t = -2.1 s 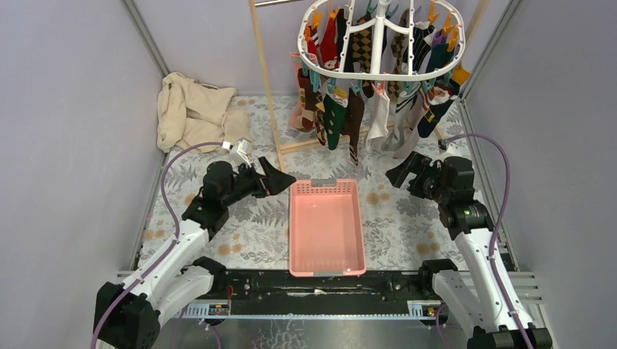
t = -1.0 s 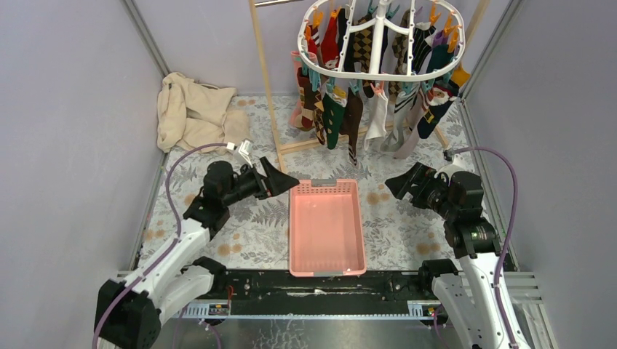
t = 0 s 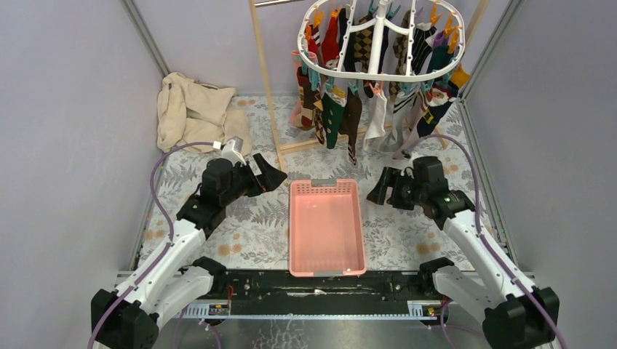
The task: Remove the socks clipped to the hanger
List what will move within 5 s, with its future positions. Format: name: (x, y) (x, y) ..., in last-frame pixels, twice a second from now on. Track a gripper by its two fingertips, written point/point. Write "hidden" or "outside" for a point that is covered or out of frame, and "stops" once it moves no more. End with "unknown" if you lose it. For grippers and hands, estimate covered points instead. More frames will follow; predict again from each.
pink plastic basket: (327, 228) (327, 228) (327, 228) (327, 228) (327, 227) (332, 224) (344, 218) (345, 219) (347, 218) (350, 215) (351, 214)
robot's left gripper: (268, 180)/(287, 175) (278, 188)/(298, 185) (287, 192)/(309, 191) (286, 191)/(308, 190) (286, 190)/(308, 189) (285, 191)/(307, 190) (285, 193)/(307, 191) (285, 192)/(306, 191) (283, 194)/(305, 193) stops
robot's right gripper: (368, 197)/(387, 200) (356, 195)/(380, 194) (355, 198)/(381, 194) (348, 204)/(371, 201) (352, 211)/(367, 209) (363, 212)/(364, 212) (386, 214)/(386, 214) (371, 208)/(396, 221) (357, 190)/(382, 181) (359, 189)/(381, 176) (365, 184)/(388, 171)

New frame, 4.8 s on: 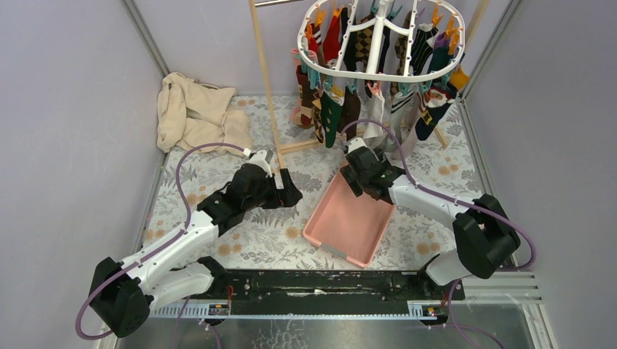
pink plastic basket: (351, 214) (350, 214) (341, 215) (339, 209) (337, 202) stops
white oval clip hanger: (381, 37) (381, 37) (381, 37) (381, 36) (382, 36) (383, 36) (382, 35) (379, 28) (372, 22) stops
wooden rack: (364, 79) (364, 79) (364, 79) (364, 79) (364, 79) (364, 79) (364, 78) (364, 73) (361, 67) stops
grey sock with black stripes: (398, 121) (400, 121) (403, 120) (406, 118) (410, 117) (412, 116) (412, 115) (402, 109) (391, 104) stops
dark Santa sock: (434, 110) (435, 109) (438, 107) (441, 104) (444, 100) (446, 98) (444, 98) (438, 93) (428, 92) stops
robot's left gripper: (280, 197)/(302, 196) (279, 197)/(302, 196) (279, 198)/(302, 197) (278, 197)/(300, 196) (273, 183)/(298, 179) (260, 161)/(282, 152) (275, 137)/(279, 136) (273, 126)/(276, 125) (266, 114)/(271, 111) (253, 121)/(268, 113) (260, 135)/(277, 126)
robot's right gripper: (362, 183)/(384, 171) (369, 184)/(387, 176) (379, 195)/(386, 193) (379, 200)/(386, 199) (374, 200)/(390, 199) (358, 202)/(373, 198) (347, 210)/(361, 205) (345, 212)/(359, 207) (346, 212)/(360, 207) (340, 208)/(355, 201) (333, 214)/(348, 208)

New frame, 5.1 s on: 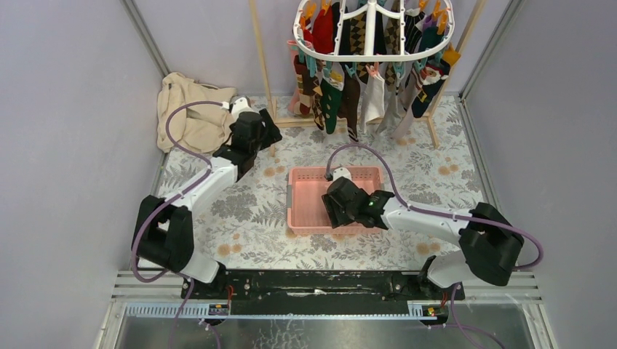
grey sock with black stripes: (390, 104) (390, 104) (390, 104) (390, 104) (390, 104) (390, 104) (390, 104) (390, 104) (384, 108) (377, 113) (371, 115)
dark Santa sock: (428, 90) (427, 92) (427, 91) (428, 92) (428, 88) (428, 88) (428, 86) (430, 87) (426, 94) (422, 101) (418, 106)
robot's left gripper: (259, 137)/(277, 128) (259, 145)/(279, 137) (257, 154)/(280, 144) (256, 164)/(279, 155) (255, 167)/(278, 158) stops
robot's right gripper: (332, 219)/(346, 212) (350, 167)/(378, 164) (417, 139)/(443, 150) (426, 130)/(445, 141) (423, 137)/(439, 142) (427, 140)/(443, 145) (426, 137)/(442, 141) (432, 139)/(439, 141) (429, 148)/(435, 150) (424, 154)/(436, 158) (424, 154)/(444, 163)

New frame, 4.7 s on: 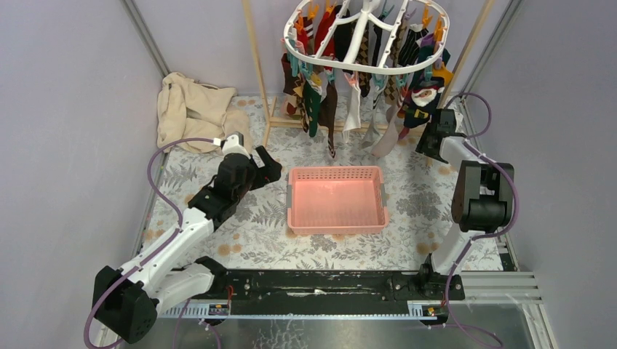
grey sock with black stripes: (374, 115) (369, 115) (364, 116) stops
dark Santa sock: (421, 104) (416, 108) (411, 112) (405, 113) (399, 114) (398, 112) (402, 109) stops
robot's left gripper: (258, 173)/(281, 166) (256, 169)/(280, 161) (264, 169)/(286, 162) (266, 169)/(287, 161) (266, 165)/(287, 159) (270, 167)/(291, 161) (276, 166)/(297, 161) (281, 164)/(302, 160) (293, 168)/(314, 166) (301, 170)/(324, 169) (307, 168)/(330, 167)
robot's right gripper: (424, 152)/(440, 158) (419, 151)/(443, 163) (408, 152)/(430, 165) (381, 164)/(398, 175) (360, 166)/(376, 174) (353, 168)/(374, 169) (353, 151)/(367, 151) (342, 129)/(356, 129) (351, 126)/(366, 126) (357, 125)/(373, 125) (356, 130)/(362, 130)

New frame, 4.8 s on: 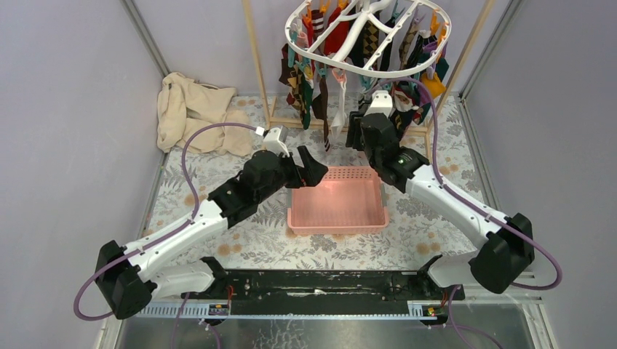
grey sock with black stripes: (363, 118) (357, 122) (356, 128) (360, 133) (362, 134) (363, 135) (364, 135) (364, 134) (364, 134) (364, 136) (360, 149)
robot's left gripper: (305, 169)/(328, 169) (311, 165)/(334, 165) (318, 156)/(342, 157) (346, 96)/(372, 97) (352, 90)/(379, 91) (355, 87)/(379, 87) (354, 81)/(372, 81) (356, 74)/(372, 73) (353, 74)/(375, 73) (358, 78)/(374, 77) (365, 75)/(369, 75)
robot's right gripper: (350, 130)/(367, 129) (357, 127)/(358, 127) (349, 138)/(350, 138) (356, 144)/(356, 144) (357, 148)/(357, 148) stops

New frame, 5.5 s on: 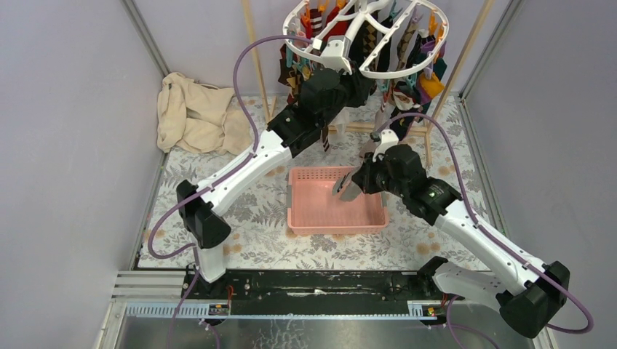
grey sock with black stripes: (348, 185) (344, 203) (336, 201) stops
dark Santa sock: (404, 110) (384, 117) (371, 119) (365, 120) (367, 119) (378, 117) (383, 116) (386, 115) (385, 117) (384, 121) (383, 125)
robot's left gripper: (362, 78)/(366, 78) (333, 85)/(345, 85) (319, 84)/(341, 83) (317, 92)/(339, 91) (314, 101)/(337, 100) (314, 105)/(337, 104) (313, 106)/(336, 105) (311, 111)/(333, 110) (325, 118)/(348, 119) (353, 107)/(378, 110) (369, 98)/(396, 98)
robot's right gripper: (354, 177)/(354, 177) (342, 192)/(356, 189) (349, 171)/(362, 168) (350, 145)/(361, 144) (349, 145)/(354, 144) (353, 147)/(372, 145) (356, 140)/(376, 137) (376, 127)/(393, 127) (381, 128)/(382, 128) (383, 129)/(383, 129) (380, 135)/(381, 135)

